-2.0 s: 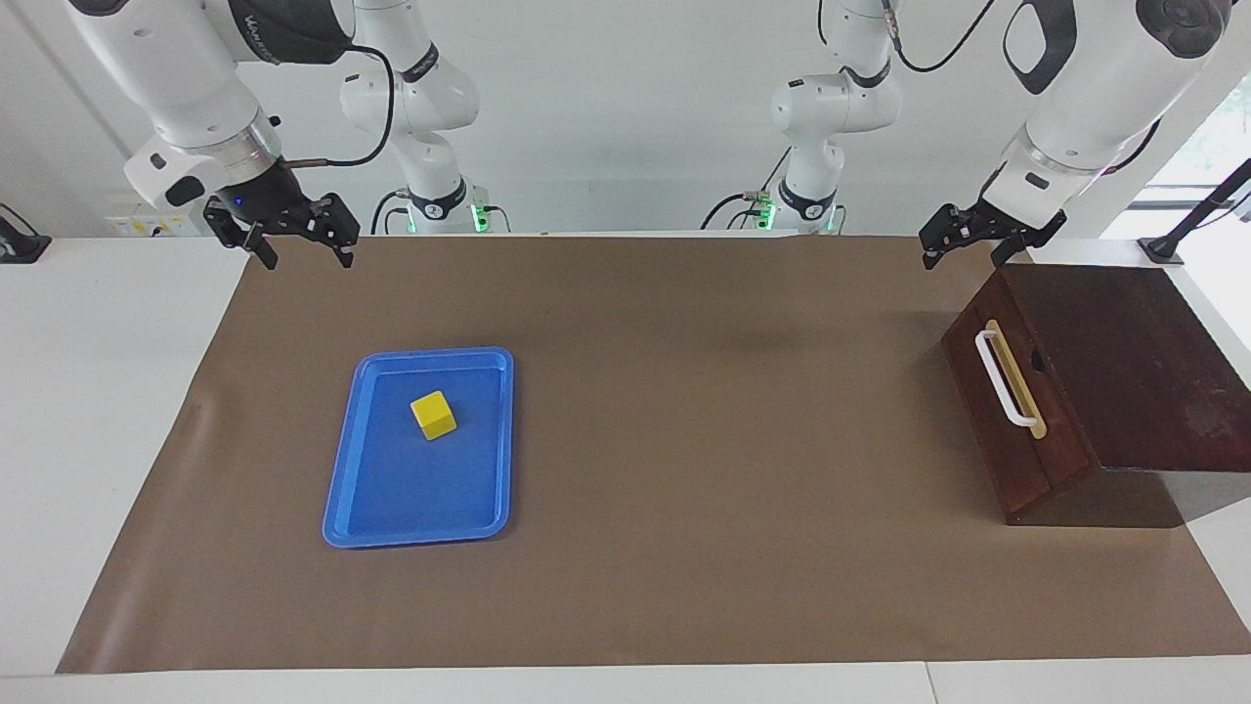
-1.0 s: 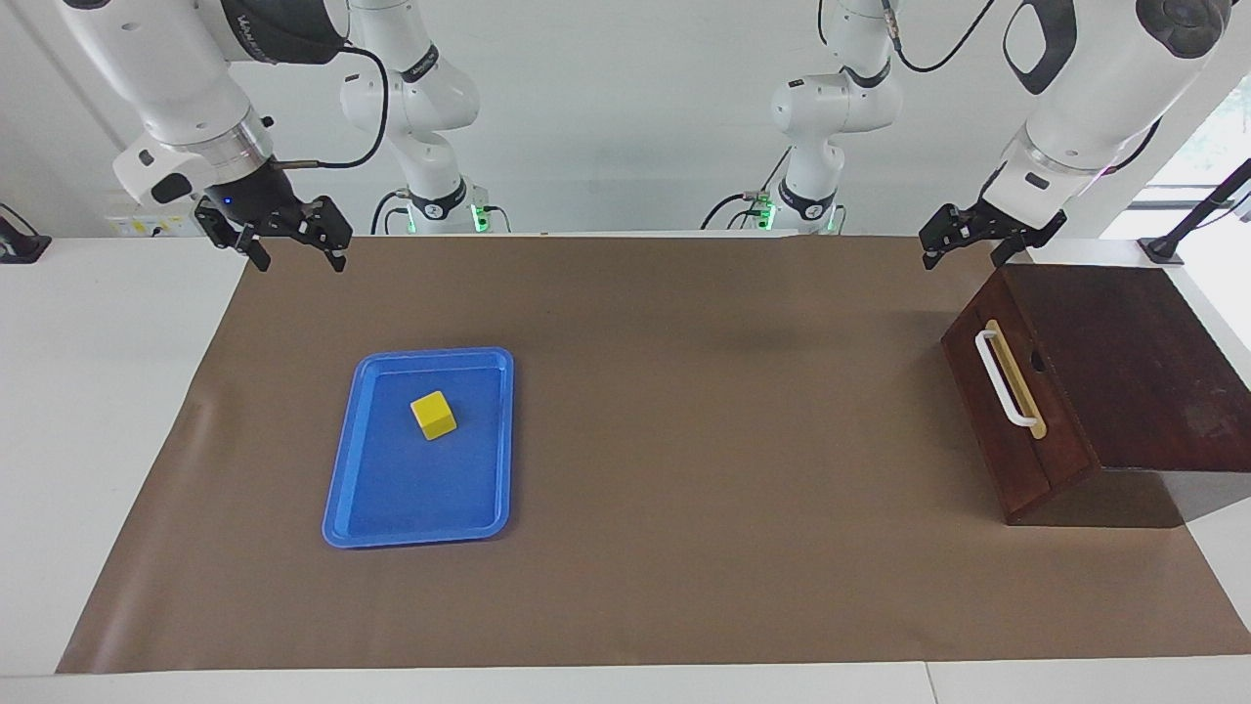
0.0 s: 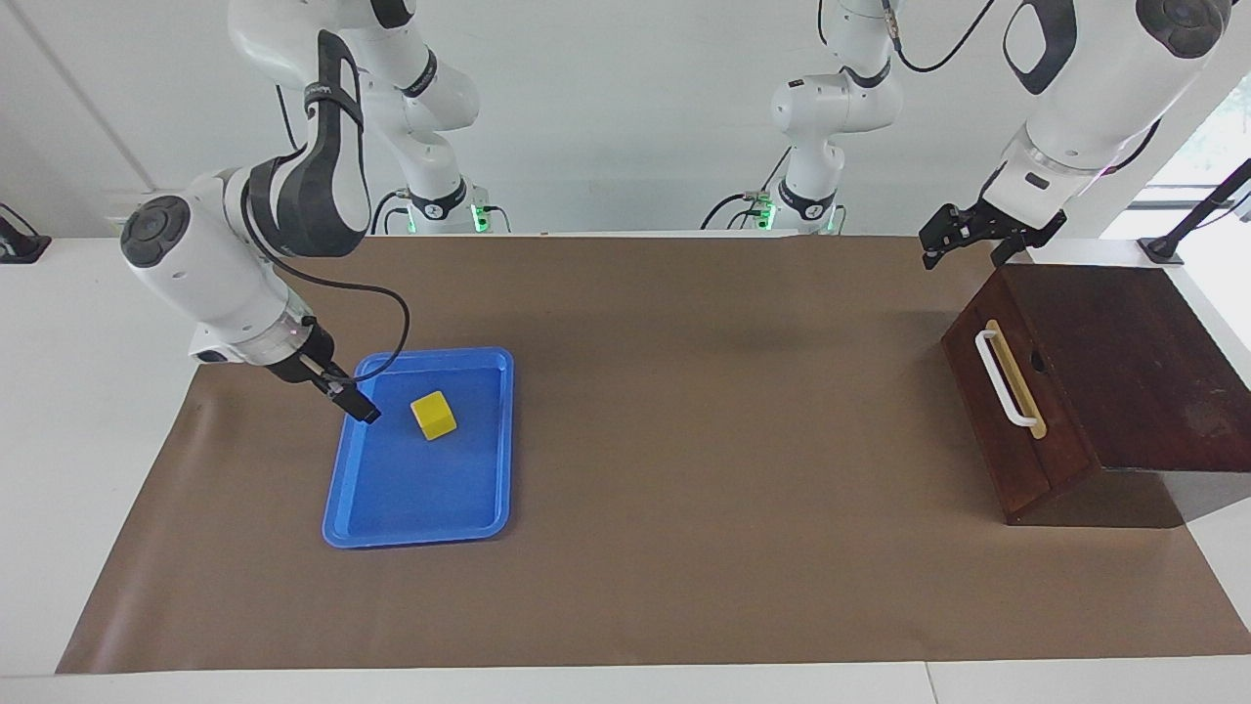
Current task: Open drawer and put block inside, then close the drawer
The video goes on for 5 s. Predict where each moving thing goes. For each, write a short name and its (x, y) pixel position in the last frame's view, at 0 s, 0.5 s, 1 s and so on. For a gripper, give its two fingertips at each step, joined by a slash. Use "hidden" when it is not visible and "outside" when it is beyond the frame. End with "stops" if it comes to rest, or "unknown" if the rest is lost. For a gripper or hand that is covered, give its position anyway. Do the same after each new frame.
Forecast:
yellow block: (434, 415) (434, 415) (434, 415) (434, 415) (434, 415) (434, 415) (432, 415) (423, 418) (502, 409) (607, 372) (617, 380)
wooden drawer with white handle: (1073, 385) (1073, 385) (1073, 385) (1073, 385) (1073, 385) (1025, 385) (986, 385) stops
robot's left gripper: (931, 263)/(995, 260) (932, 272)/(996, 268) (947, 333)/(1017, 323) (951, 395)/(1016, 384) (950, 406)/(1014, 396) (909, 417)/(971, 406) (846, 415)/(906, 403) (845, 411)/(905, 399) (848, 386)/(902, 362) (820, 386)/(835, 337) (754, 369)/(738, 318)
robot's right gripper: (341, 384)/(373, 417) (372, 370)/(396, 405) (388, 384)/(404, 422) (404, 393)/(419, 431) (407, 396)/(423, 435) (417, 399)/(434, 436) (421, 407)/(432, 432) (412, 409)/(420, 434) (495, 394)/(497, 427) (602, 357)/(607, 390) (607, 365)/(612, 397)

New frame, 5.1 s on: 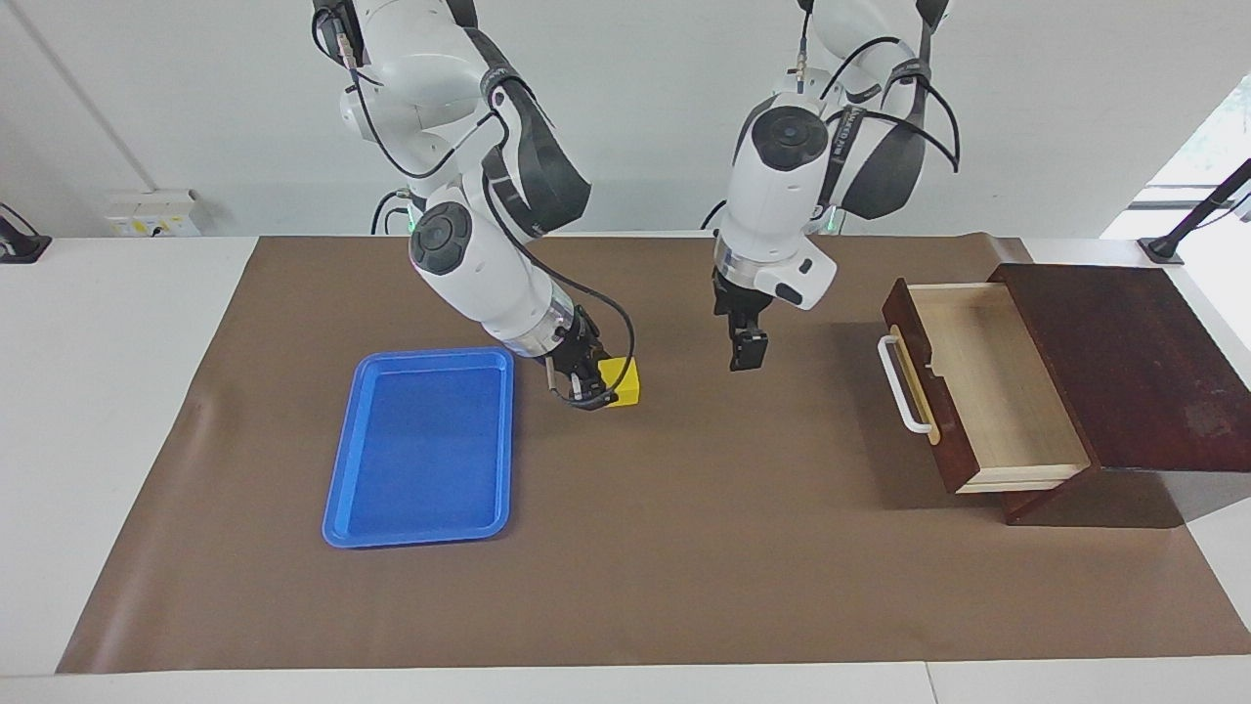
yellow block: (618, 381) (629, 383) (635, 381) (635, 381) (635, 381) (635, 381) (635, 381) (638, 381) (737, 374) (879, 377) (986, 373)
robot's left gripper: (739, 368)/(723, 317) (692, 411)/(671, 360) (673, 413)/(652, 363) (662, 409)/(644, 360) (655, 403)/(647, 372) (655, 403)/(647, 372) (654, 403)/(647, 372) (653, 403)/(648, 371) (759, 395)/(748, 362) (903, 400)/(889, 364) (1016, 398)/(996, 364)
robot's right gripper: (608, 366)/(612, 398) (618, 367)/(619, 400) (628, 364)/(630, 396) (629, 364)/(631, 396) (628, 364)/(630, 396) (628, 364)/(630, 397) (627, 364)/(629, 397) (618, 360)/(618, 407) (563, 368)/(560, 418) (463, 337)/(469, 386) (368, 283)/(394, 323)

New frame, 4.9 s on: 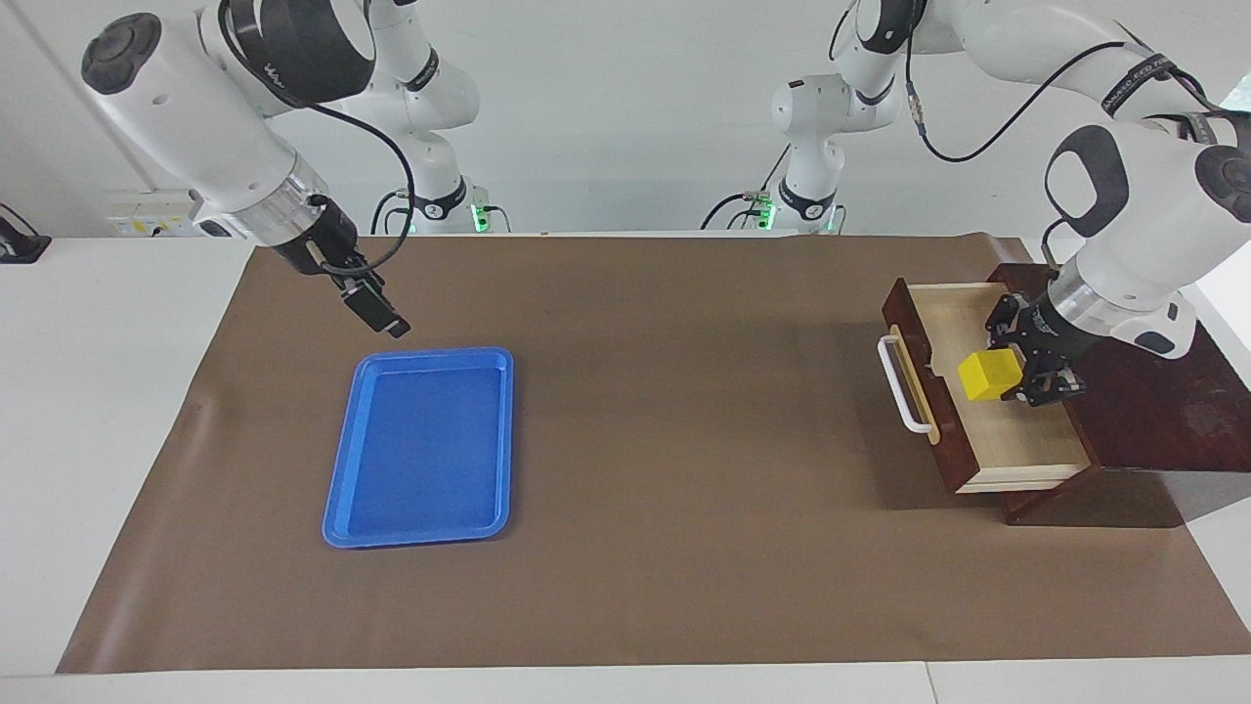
yellow block: (989, 374) (970, 369) (973, 367) (967, 366) (964, 368) (964, 368) (965, 367) (970, 366) (981, 366) hidden hidden
wooden drawer with white handle: (983, 385) (983, 385) (983, 385) (983, 385) (983, 385) (983, 385) (984, 385) (988, 385) (999, 385) (1051, 385) (1071, 385)
robot's left gripper: (1010, 396)/(990, 362) (986, 390)/(971, 359) (992, 388)/(975, 359) (986, 385)/(970, 356) (999, 390)/(974, 342) (940, 377)/(917, 327) (894, 377)/(876, 327) (927, 385)/(908, 336) (942, 383)/(925, 334) (1002, 377)/(981, 328) (1026, 372)/(1003, 325)
robot's right gripper: (378, 288)/(402, 329) (321, 273)/(364, 304) (304, 283)/(364, 296) (298, 285)/(364, 289) (300, 295)/(366, 297) (295, 303)/(362, 304) stops

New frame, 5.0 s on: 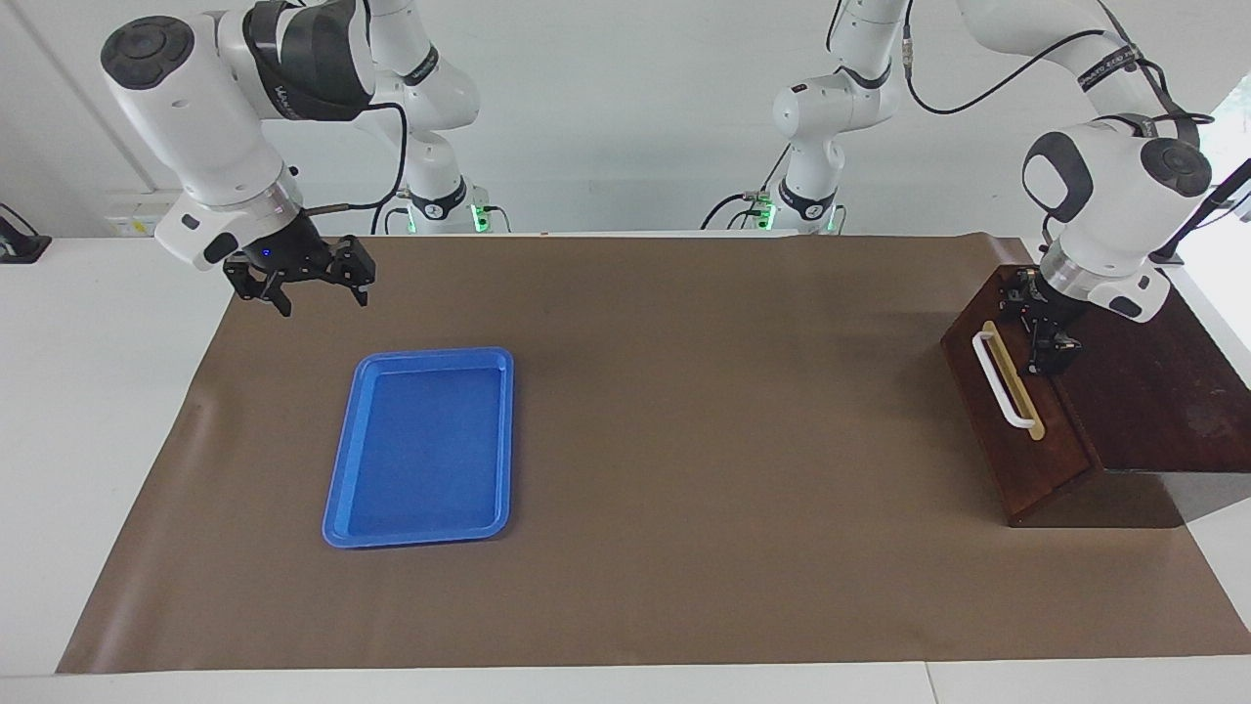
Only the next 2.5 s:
robot's left gripper: (1026, 372)/(1003, 325) (1025, 369)/(1013, 321) (959, 322)/(990, 287) (932, 281)/(989, 268) (922, 279)/(985, 277) (924, 280)/(988, 279)

